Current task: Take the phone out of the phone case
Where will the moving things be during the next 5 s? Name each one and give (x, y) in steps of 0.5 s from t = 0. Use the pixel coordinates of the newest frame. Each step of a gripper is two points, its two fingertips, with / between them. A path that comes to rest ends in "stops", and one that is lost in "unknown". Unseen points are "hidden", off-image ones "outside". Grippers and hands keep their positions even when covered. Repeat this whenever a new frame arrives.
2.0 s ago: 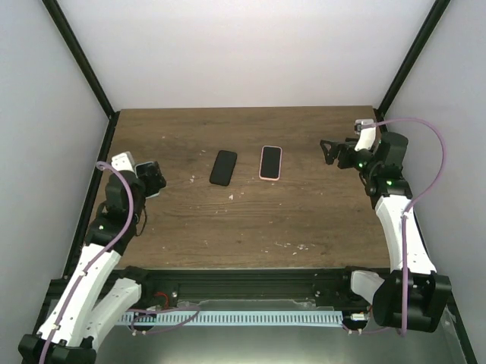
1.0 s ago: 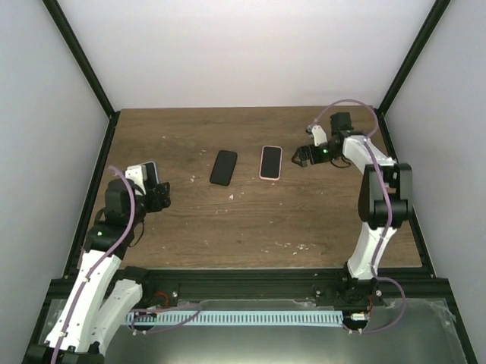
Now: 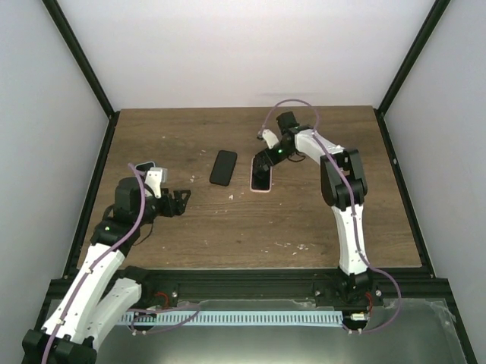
pink phone case: (261, 174) (224, 224) (223, 226) (230, 229) (263, 232) (269, 219) (270, 209) (271, 210) (267, 207) (256, 194) (251, 192)
blue phone with black screen: (261, 174) (224, 224) (223, 226) (230, 229) (263, 232) (269, 219) (270, 209) (271, 210) (267, 207) (256, 194) (251, 192)
robot's left gripper: (169, 189)/(190, 192) (169, 189)/(190, 192) (148, 185)/(173, 186) (143, 184)/(168, 184) (143, 184)/(169, 184) (145, 185)/(171, 185) (148, 185)/(173, 185) (148, 185)/(174, 186) (149, 185)/(174, 186) (162, 185)/(179, 184) (214, 193)/(226, 193)
robot's right gripper: (253, 169)/(269, 159) (234, 206)/(244, 189) (203, 225)/(211, 211) (198, 246)/(207, 232) (241, 257)/(251, 237) (262, 235)/(271, 210) (283, 221)/(279, 193) (280, 216)/(273, 191) (284, 222)/(278, 200) (267, 217)/(271, 199) (250, 204)/(260, 190)

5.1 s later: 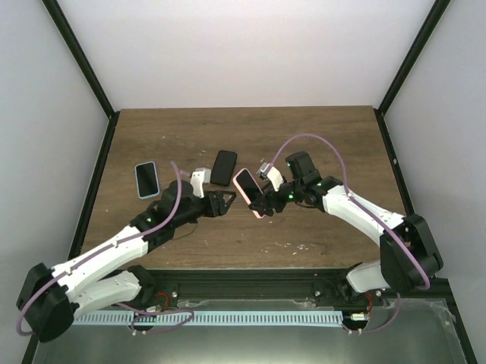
pink phone case: (250, 193) (251, 189) (252, 186) (253, 183) (247, 185) (238, 193) (236, 208) (232, 212) stops
blue phone with black screen: (250, 193) (251, 189) (252, 186) (253, 183) (247, 185) (238, 193) (236, 208) (232, 212) stops
robot's left gripper: (222, 194)/(236, 194) (237, 181)/(248, 179) (244, 176)/(250, 174) (251, 177)/(254, 176) (249, 178)/(250, 178) (237, 184)/(238, 184) (237, 201)/(237, 203) (233, 206)/(233, 208) (233, 202)/(233, 203) stops
robot's right gripper: (250, 205)/(260, 192) (251, 199)/(263, 186) (250, 198)/(263, 184) (251, 196)/(264, 182) (249, 199)/(262, 185) (249, 201)/(261, 181) (258, 222)/(257, 201) (253, 240)/(249, 225) (252, 237)/(249, 226) (252, 237)/(250, 230) (252, 237)/(250, 231)

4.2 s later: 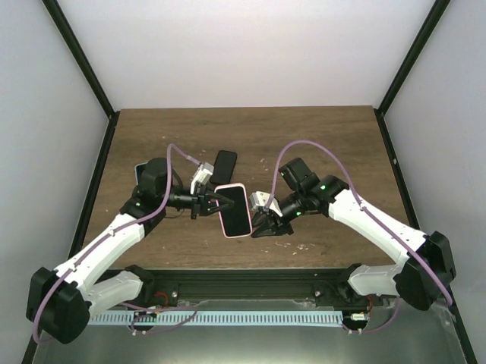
pink phone case: (234, 211) (234, 211) (234, 211) (234, 212) (233, 212) (232, 210) (232, 209) (232, 208) (230, 205) (231, 203) (232, 201)
blue phone with black screen: (234, 211) (234, 211) (234, 211) (234, 212) (233, 212) (232, 210) (232, 209) (232, 208) (230, 205) (231, 203) (232, 201)
robot's right gripper: (252, 237)/(249, 228) (252, 237)/(249, 230) (253, 237)/(250, 231) (252, 236)/(250, 231) (251, 238)/(247, 228) (249, 235)/(247, 230) (247, 237)/(243, 225) (246, 234)/(244, 228) (245, 230)/(243, 224) (246, 226)/(243, 219) (249, 224)/(246, 217)

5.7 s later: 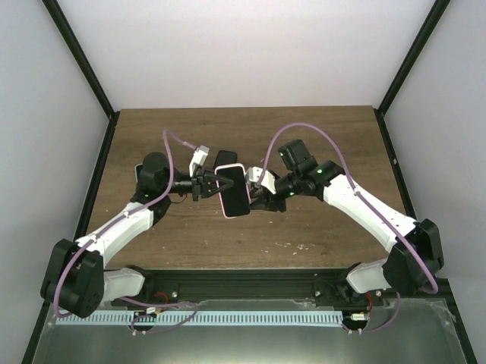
pink phone case: (233, 190) (232, 187) (232, 183) (233, 175) (254, 185) (275, 197) (275, 202) (268, 199) stops
blue phone with black screen: (233, 190) (232, 187) (232, 183) (233, 175) (253, 185) (274, 197) (274, 202) (266, 199) stops
robot's left gripper: (234, 183)/(234, 184) (234, 180)/(234, 181) (233, 177)/(233, 178) (230, 175)/(235, 179) (213, 185)/(224, 188) (224, 205)/(236, 208) (249, 204)/(262, 209) (256, 204)/(270, 214) (260, 208)/(269, 216) (263, 204)/(273, 212) (260, 201)/(271, 211)
robot's right gripper: (249, 206)/(249, 195) (243, 200)/(247, 187) (240, 192)/(242, 184) (244, 182)/(245, 181) (271, 197)/(273, 196) (281, 205)/(283, 206) (280, 211)/(282, 212) (272, 207)/(274, 208) stops

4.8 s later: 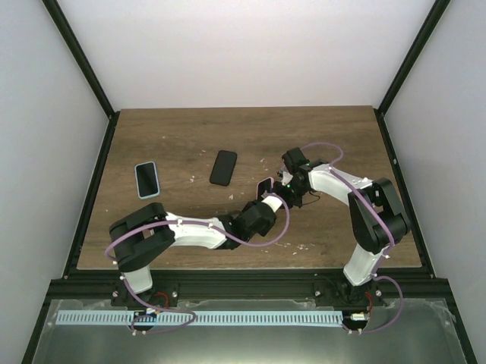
pink phone case: (266, 199) (266, 197) (267, 196) (269, 197) (281, 191) (304, 168) (322, 172) (327, 174) stops
blue phone with black screen: (264, 199) (265, 197) (265, 196) (267, 197) (257, 192) (245, 186) (245, 188) (254, 184) (265, 184) (271, 186) (272, 187)
robot's left gripper: (264, 204)/(273, 211) (261, 202)/(271, 210) (265, 204)/(266, 205) (264, 206)/(265, 206) (256, 204)/(257, 204) (238, 199)/(239, 200) (238, 199)/(239, 199) (248, 195)/(249, 195) (264, 189)/(265, 190) (271, 192)/(277, 200) (266, 191)/(280, 204)
robot's right gripper: (272, 206)/(273, 206) (272, 205)/(274, 205) (271, 202)/(272, 203) (273, 204)/(274, 204) (274, 202)/(276, 203) (304, 180)/(305, 180) (331, 178)/(332, 178) (335, 177)/(341, 177) (333, 168)/(341, 169) (328, 169)/(336, 170) (329, 164)/(337, 164)

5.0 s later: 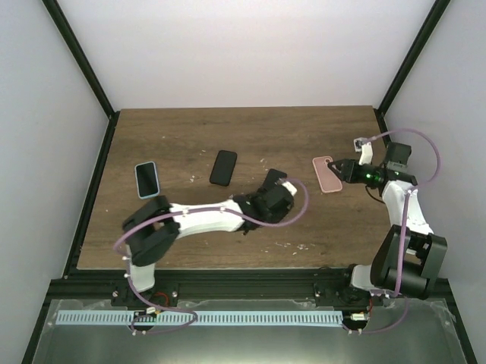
phone in black case: (223, 168) (223, 168) (223, 168) (223, 168) (218, 190) (214, 212) (213, 218) (218, 205) (230, 181) (231, 172) (228, 171)
robot's left gripper: (267, 193)/(281, 206) (212, 165)/(237, 173) (209, 165)/(232, 171) (213, 166)/(233, 172) (207, 184)/(226, 188) (198, 219)/(223, 224) (204, 211)/(225, 216) (206, 209)/(226, 211) (223, 171)/(240, 165) (224, 172)/(240, 164) (221, 171)/(237, 162)
robot's right gripper: (329, 164)/(337, 165) (315, 163)/(323, 160) (312, 168)/(320, 164) (311, 170)/(319, 166) (311, 171)/(319, 167) (311, 172)/(318, 168) (311, 172)/(318, 168) (310, 172)/(317, 168) (261, 183)/(267, 176) (246, 182)/(251, 177) (238, 186)/(240, 184)

